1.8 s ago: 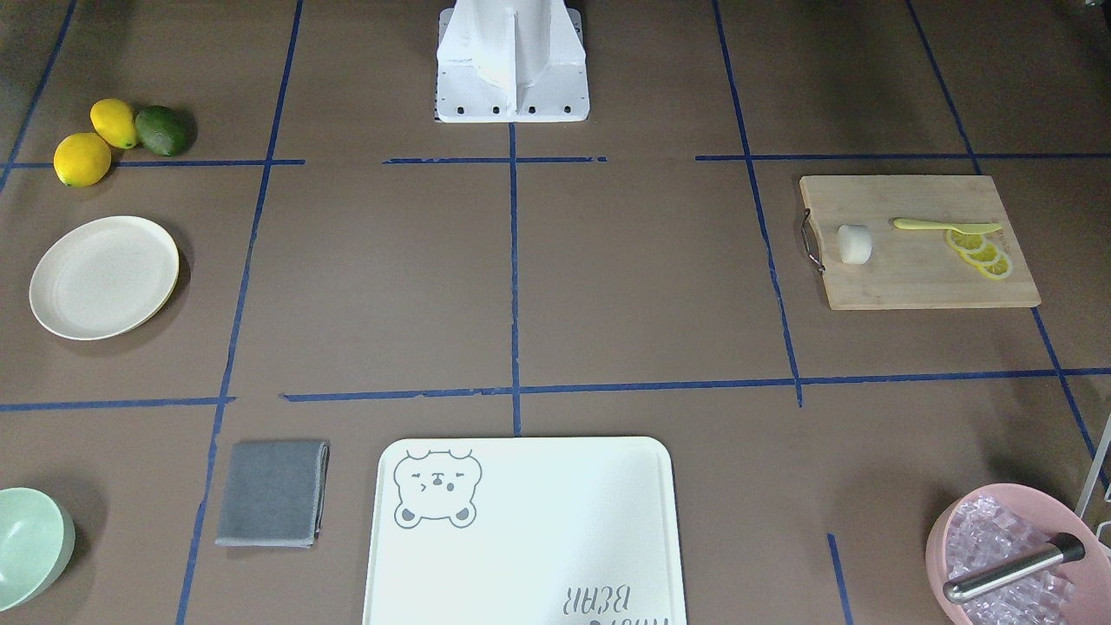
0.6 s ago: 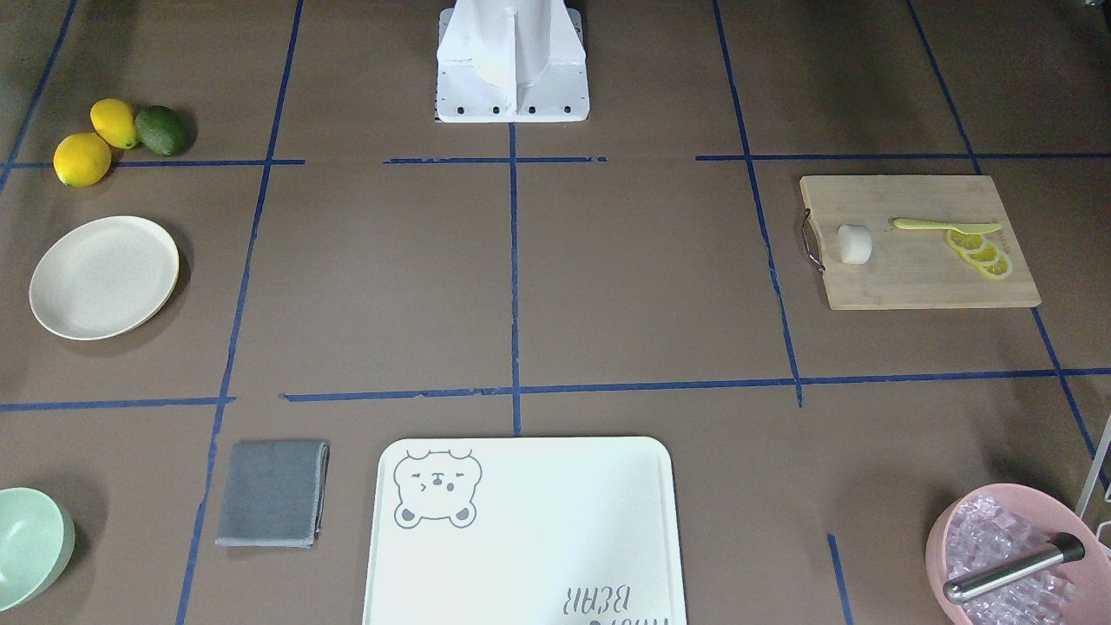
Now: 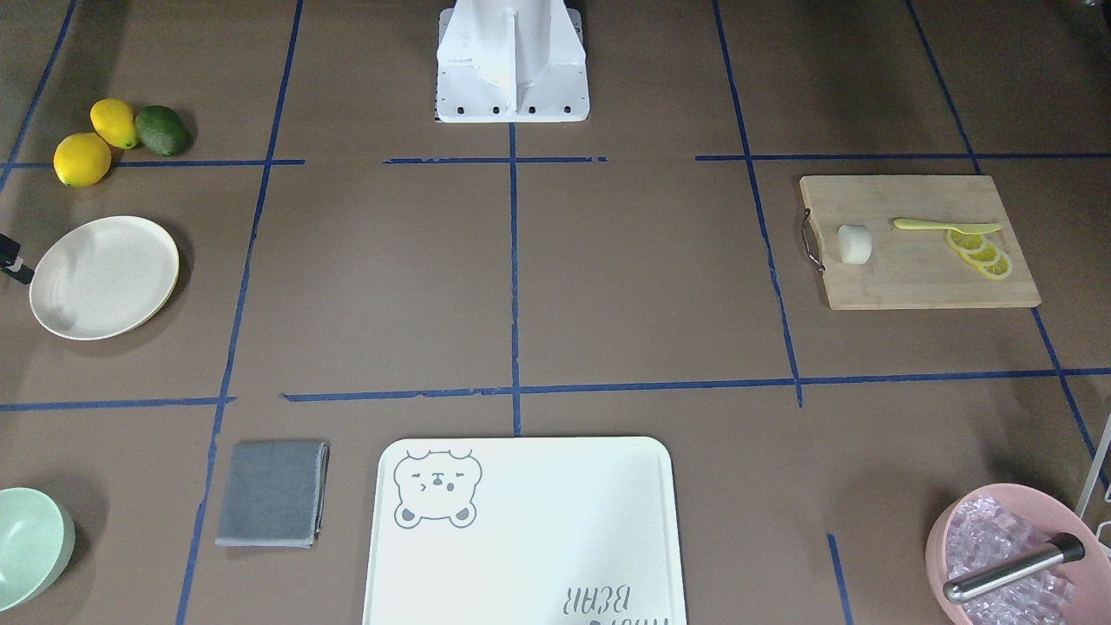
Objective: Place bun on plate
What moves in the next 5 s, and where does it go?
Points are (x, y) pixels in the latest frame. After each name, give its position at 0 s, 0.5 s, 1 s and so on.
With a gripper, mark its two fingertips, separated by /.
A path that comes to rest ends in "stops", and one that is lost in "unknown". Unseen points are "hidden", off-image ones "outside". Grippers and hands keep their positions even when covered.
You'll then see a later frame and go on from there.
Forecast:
round white plate: (104, 278) (104, 278) (104, 278) (110, 277) (154, 278) (331, 292) (508, 306) (526, 282) (525, 271) stops
robot's right gripper: (26, 278)/outside (45, 270)/outside (55, 269)/(14, 278) (41, 273)/(38, 274) (67, 290)/(65, 291) (239, 333)/(237, 334) (449, 317)/(446, 317) (470, 285)/(468, 285) (463, 270)/(460, 271) (464, 273)/(439, 275) (370, 306)/(302, 310)

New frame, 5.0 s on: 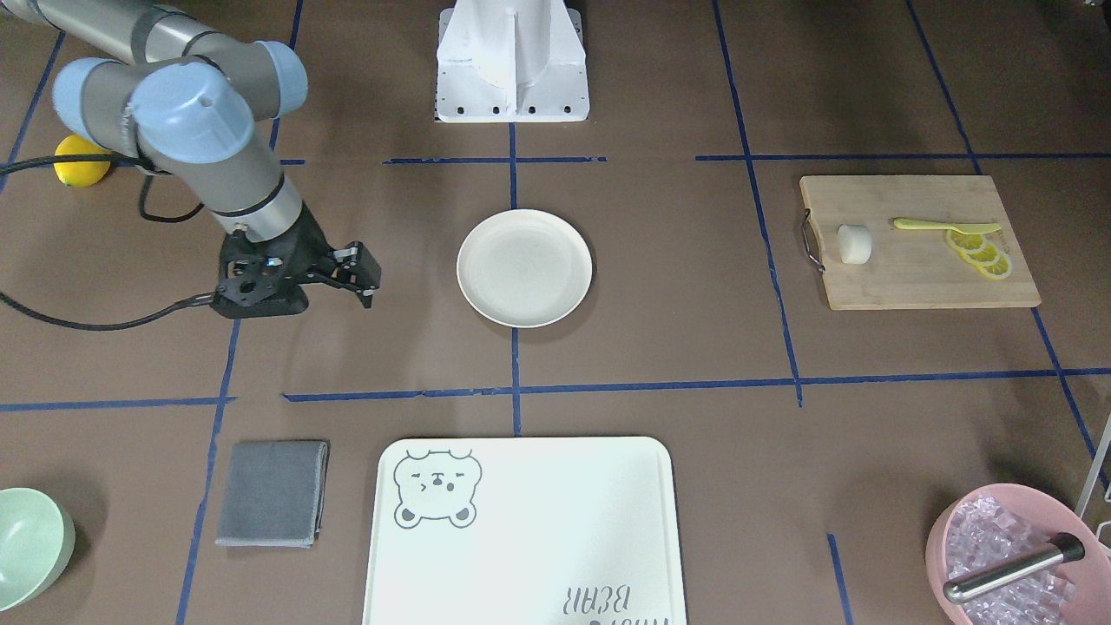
small white bun: (854, 245) (854, 245) (854, 245) (854, 245) (854, 245) (854, 245) (853, 246) (851, 246) (827, 247) (723, 248) (619, 249)
robot's left gripper: outside outside outside outside/(1087, 232) (1004, 246)/(942, 237) (900, 248)/(843, 240) (890, 248)/(835, 240) (879, 250)/(843, 246) (854, 252)/(838, 249) (782, 268)/(763, 265) (643, 254)/(623, 253)
robot's right gripper: (370, 306)/(302, 310) (98, 321)/(13, 336) outside outside outside outside outside stops

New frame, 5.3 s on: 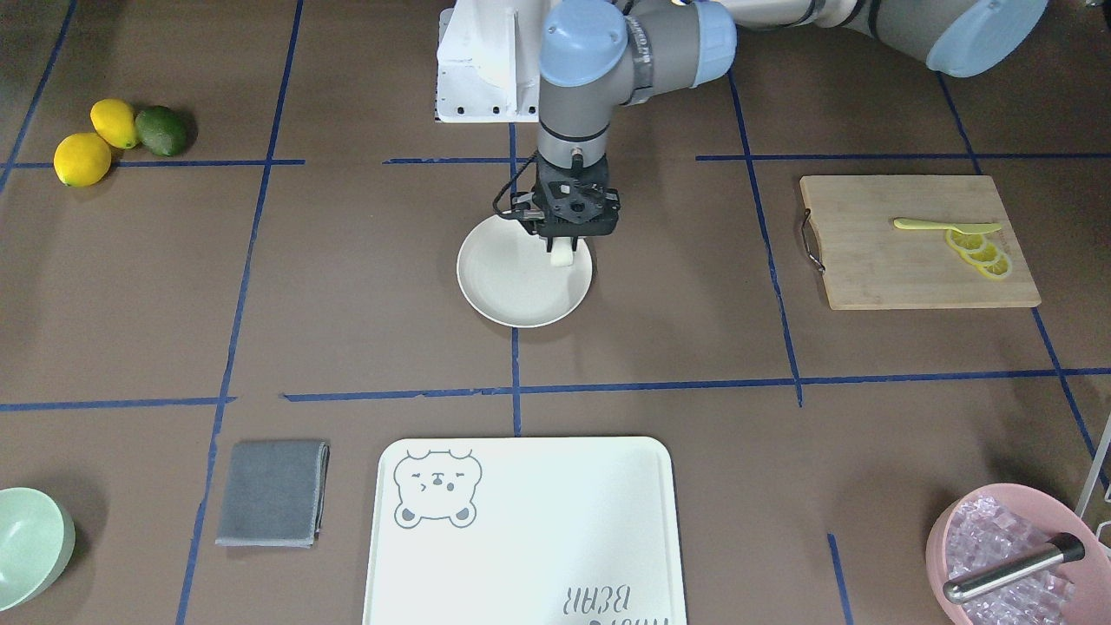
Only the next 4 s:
small white bun: (561, 250) (541, 251) (520, 251) (511, 253) stops
robot's left gripper: (574, 249)/(553, 249) (519, 240)/(499, 242) (517, 247)/(497, 248) (532, 251)/(496, 253) (585, 246)/(523, 245) (839, 239)/(766, 225) outside/(1071, 234) outside outside

